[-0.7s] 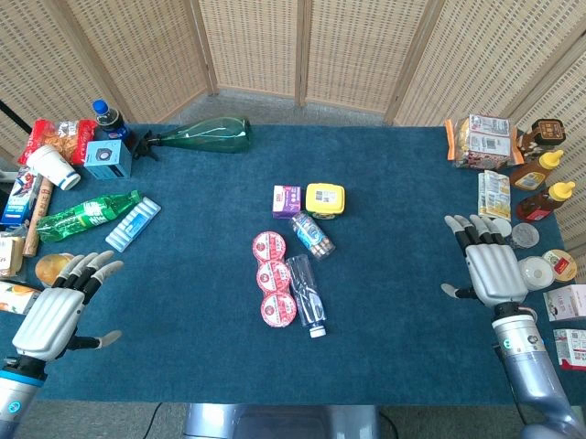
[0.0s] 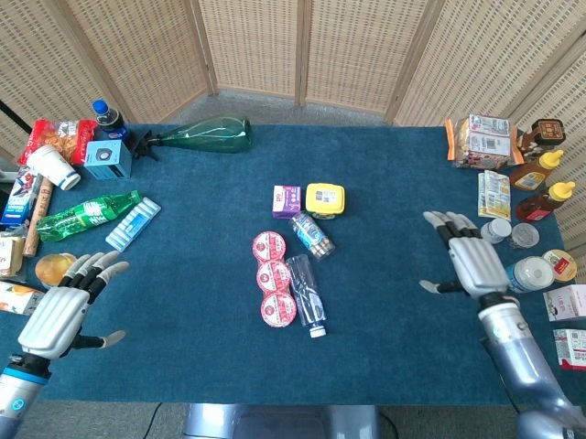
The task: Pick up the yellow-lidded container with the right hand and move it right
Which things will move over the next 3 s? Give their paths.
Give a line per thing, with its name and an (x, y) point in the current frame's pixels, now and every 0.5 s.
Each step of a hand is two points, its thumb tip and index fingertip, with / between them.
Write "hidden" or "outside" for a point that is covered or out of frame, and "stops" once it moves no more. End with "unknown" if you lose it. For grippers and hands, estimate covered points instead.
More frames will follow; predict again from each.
yellow-lidded container: (325, 200) (325, 200) (325, 200) (325, 200) (322, 205) (338, 201) (374, 190)
left hand: (125, 333)/(127, 264) (115, 336)/(118, 266) (115, 335)/(117, 265) (113, 334)/(114, 265) (106, 335)/(105, 265) (107, 334)/(105, 265) (115, 335)/(116, 266)
right hand: (420, 282)/(424, 213) (369, 246)/(367, 181) (352, 226)/(349, 167) (336, 225)/(330, 170) (326, 226)/(321, 181) (338, 220)/(339, 180) (369, 212)/(375, 168)

